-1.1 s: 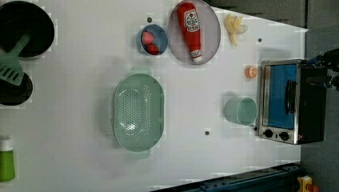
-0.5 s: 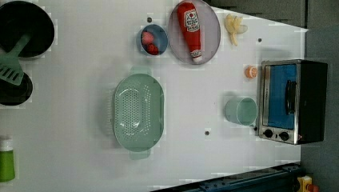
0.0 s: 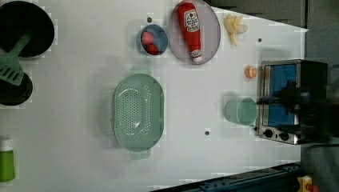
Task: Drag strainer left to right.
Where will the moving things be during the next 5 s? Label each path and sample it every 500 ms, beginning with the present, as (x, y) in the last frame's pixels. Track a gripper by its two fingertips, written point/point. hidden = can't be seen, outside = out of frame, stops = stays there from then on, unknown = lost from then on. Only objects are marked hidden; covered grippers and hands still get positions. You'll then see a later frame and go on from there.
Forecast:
green oval strainer: (138, 112) (138, 112) (138, 112) (138, 112) (146, 107) (146, 107) (151, 106) (164, 106) (182, 107) (201, 105) (216, 103)
black robot gripper: (256, 103)/(274, 128) (217, 103)/(231, 128) (178, 103)/(188, 129) (138, 103)/(145, 129) (147, 98)/(150, 123) (145, 94)/(147, 119) (155, 95)/(157, 119) (168, 96)/(169, 119) (185, 97)/(187, 120) (203, 95)/(205, 117) (218, 94)/(220, 114)

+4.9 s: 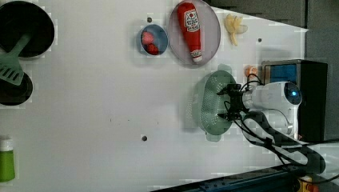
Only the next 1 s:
black robot gripper: (217, 94)/(217, 115) (224, 92)/(228, 114) (231, 91)/(238, 114)

